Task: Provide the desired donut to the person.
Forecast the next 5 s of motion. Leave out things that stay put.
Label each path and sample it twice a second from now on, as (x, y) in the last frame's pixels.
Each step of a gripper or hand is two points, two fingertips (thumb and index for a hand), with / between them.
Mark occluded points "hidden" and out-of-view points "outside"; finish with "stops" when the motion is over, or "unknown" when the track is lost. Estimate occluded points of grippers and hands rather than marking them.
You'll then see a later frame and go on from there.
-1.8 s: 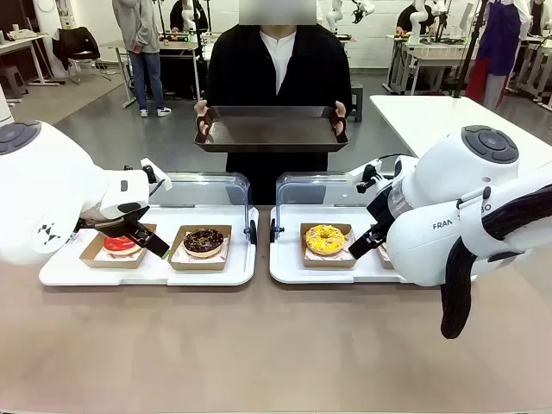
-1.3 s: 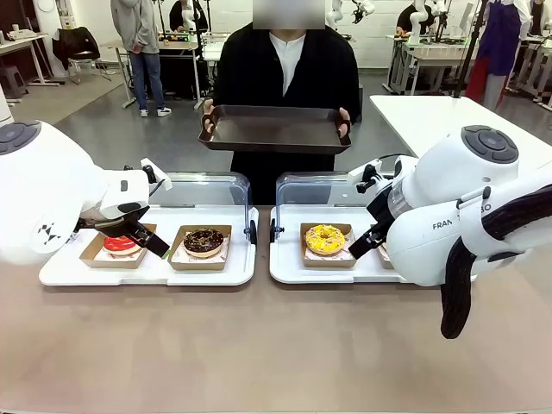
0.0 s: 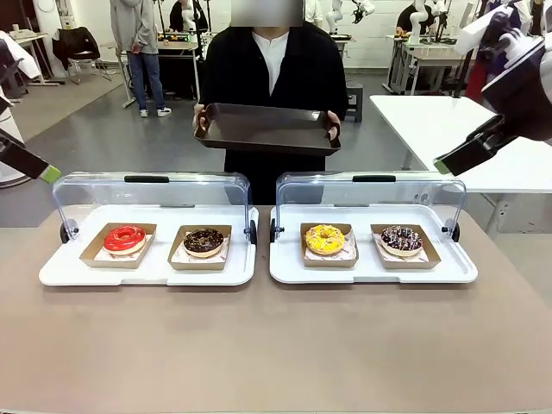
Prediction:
hand on the left: (204, 106)/(202, 126) (205, 108)/(205, 127) (207, 108)/(207, 127) (209, 108)/(208, 127) (208, 109)/(207, 128) (207, 109)/(204, 129) (202, 108)/(197, 131) (195, 76)/(184, 86) (210, 119)/(204, 145) (209, 132)/(205, 160) (205, 132)/(203, 160)
robot's left gripper: (54, 178)/(19, 152) (66, 178)/(39, 160) (31, 127)/(39, 135) outside outside outside stops
robot's right gripper: (478, 137)/(439, 168) (451, 147)/(420, 168) (458, 127)/(460, 121) (509, 114)/(523, 106) (535, 132)/outside (540, 129)/outside (544, 134)/outside stops

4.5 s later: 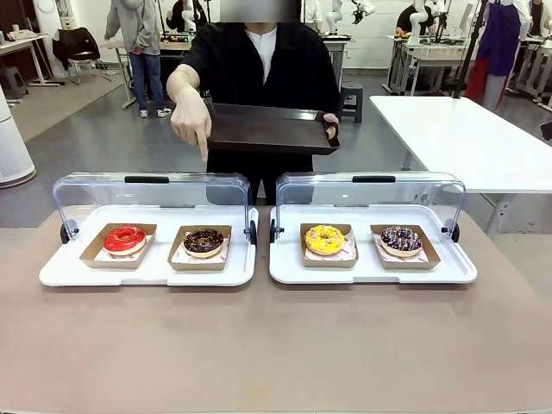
dark serving tray with handles: (266, 129) (261, 129) (265, 129) (273, 129) (276, 129) (278, 129) stops
hand on the right: (324, 116)/(329, 135) (319, 115)/(324, 134) (322, 114)/(328, 133) (329, 114)/(335, 133) (332, 115)/(338, 134) (333, 115)/(340, 133) stops
robot's left gripper: outside outside (18, 133)/(46, 125) (96, 199)/(117, 180) (143, 249)/(159, 221) (156, 256)/(169, 228) (156, 257)/(169, 229) (157, 258)/(170, 230) (169, 265)/(178, 239) (174, 272)/(182, 244) (175, 278)/(183, 249)

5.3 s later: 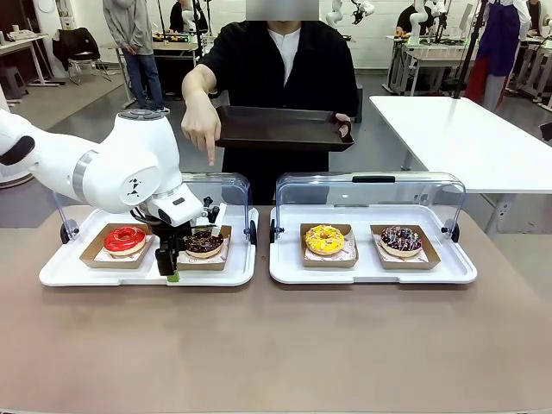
chocolate donut in cardboard box: (201, 247) (201, 247) (201, 247) (201, 247) (193, 241) (174, 227) (156, 204) (160, 156) (175, 141) (181, 139) (181, 140)
dark serving tray with handles: (281, 129) (281, 129) (281, 129) (281, 129) (281, 129) (281, 131) (281, 133) (281, 136) (276, 138) (271, 146) (267, 159)
hand on the left: (218, 135)/(211, 165) (218, 135)/(211, 165) (217, 135)/(210, 165) (216, 135)/(210, 165) (213, 130)/(206, 156) (205, 117)/(198, 134) (203, 109)/(196, 122) (217, 118)/(211, 135) (212, 122)/(202, 135) (202, 125)/(192, 141) (193, 130)/(185, 154)
hand on the right: (336, 115)/(343, 134) (336, 115)/(343, 133) (336, 115)/(343, 133) (336, 115)/(343, 133) (337, 115)/(343, 133) (337, 117)/(344, 135) (338, 118)/(344, 137) (338, 120)/(345, 138) (340, 118)/(347, 139) (343, 124)/(349, 145) (345, 135)/(351, 155)
robot's left gripper: (175, 281)/(182, 252) (177, 277)/(182, 256) (180, 269)/(182, 262) (182, 266)/(182, 265) (182, 266)/(182, 266) (171, 249)/(171, 249) (128, 214)/(128, 214) (128, 156)/(129, 156) (156, 141)/(156, 140) stops

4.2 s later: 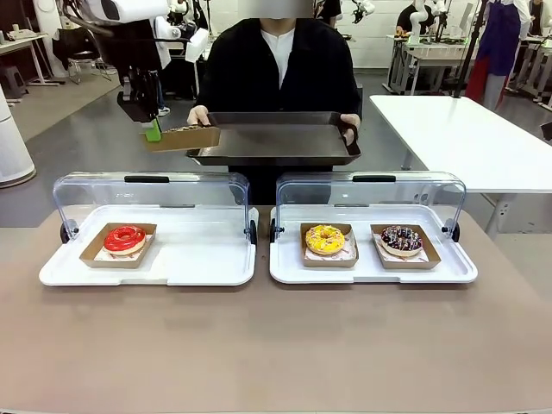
chocolate donut in cardboard box: (180, 138) (181, 139) (182, 140) (189, 131) (211, 123) (232, 137) (234, 145) (234, 151) stops
dark serving tray with handles: (273, 139) (269, 151) (265, 161) (264, 161) stops
hand on the left: (208, 122)/(196, 134) (199, 127)/(189, 147) (191, 131)/(183, 157) (190, 135)/(182, 156) (190, 139)/(181, 154) (188, 138)/(181, 155) stops
hand on the right: (342, 117)/(348, 140) (343, 128)/(350, 149) (344, 137)/(351, 157) (342, 133)/(349, 155) (340, 133)/(349, 155) (338, 142)/(349, 157) (338, 144)/(349, 159) (338, 143)/(348, 157) (338, 140)/(348, 155) stops
robot's left gripper: (157, 140)/(157, 140) (158, 141)/(158, 141) (158, 141)/(158, 141) (160, 134)/(160, 134) (192, 121)/(192, 121) (212, 133)/(213, 133) (213, 146)/(213, 145) (215, 153)/(216, 153) (213, 163)/(220, 151) (214, 160)/(220, 149) (213, 156)/(221, 142)

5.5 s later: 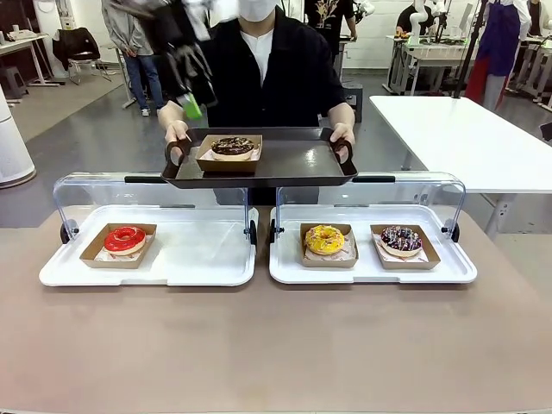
chocolate donut in cardboard box: (230, 153) (233, 145) (235, 137) (239, 132) (249, 136) (250, 133) (247, 130) (242, 128) stops
dark serving tray with handles: (260, 158) (261, 150) (262, 142) (265, 137) (271, 141) (269, 137) (267, 135) (263, 133) stops
hand on the left: (183, 137)/(176, 155) (187, 130)/(180, 147) (191, 122)/(185, 139) (198, 118)/(192, 134) (211, 126)/(207, 139) (214, 124)/(211, 137) (212, 119)/(208, 133) (206, 117)/(202, 130) stops
hand on the right: (332, 140)/(342, 155) (330, 136)/(339, 150) (327, 132)/(337, 145) (325, 130)/(335, 141) (327, 131)/(334, 145) (342, 122)/(339, 145) (342, 134)/(333, 156) (331, 135)/(327, 158) (318, 133)/(321, 159) stops
robot's left gripper: (196, 117)/(212, 105) (107, 115)/(129, 101) (44, 128)/(68, 117) (45, 137)/(67, 127) (45, 135)/(66, 121) stops

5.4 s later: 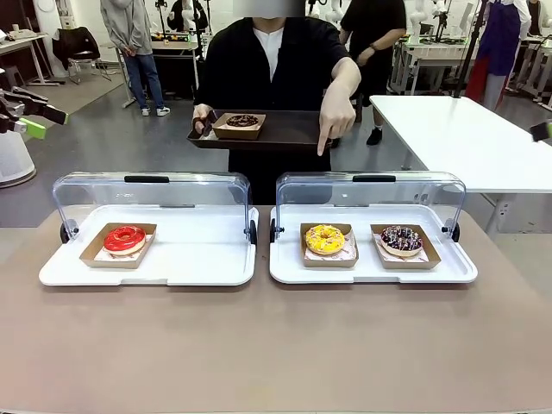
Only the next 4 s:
robot's right gripper: (535, 135)/outside (438, 185)/(448, 195) (401, 232)/(407, 253) (397, 239)/(401, 261) (396, 239)/(401, 262) (362, 238)/(371, 266) (347, 230)/(352, 256) stops

